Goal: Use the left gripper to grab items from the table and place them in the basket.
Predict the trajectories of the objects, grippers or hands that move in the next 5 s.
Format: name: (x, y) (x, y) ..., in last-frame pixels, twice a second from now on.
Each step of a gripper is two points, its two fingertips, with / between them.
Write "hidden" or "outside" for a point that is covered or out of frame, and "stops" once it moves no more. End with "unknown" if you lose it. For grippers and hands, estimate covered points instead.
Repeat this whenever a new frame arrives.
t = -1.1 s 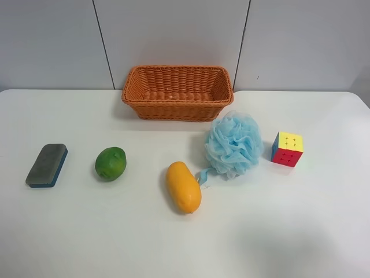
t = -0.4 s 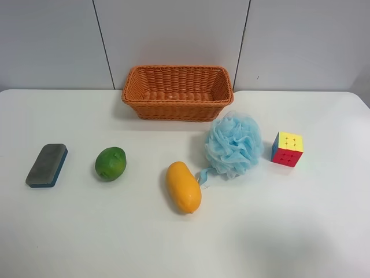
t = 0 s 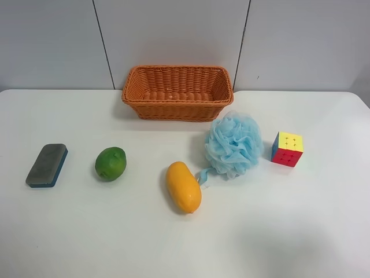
green lime: (110, 164) (110, 164) (110, 164) (110, 164) (110, 164) (107, 156) (105, 119) (126, 68) (145, 74) (161, 94) (158, 94)
black gripper: outside outside (48, 141)/(97, 144) (78, 157)/(122, 159) (89, 169)/(129, 169) (94, 163)/(123, 164) (91, 126)/(123, 129) (114, 74)/(144, 75) (132, 75)/(161, 75) (147, 90)/(176, 89) outside

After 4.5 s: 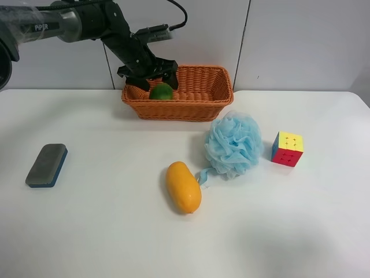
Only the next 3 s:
green lime: (161, 94) (158, 94) (156, 93) (153, 92) stops

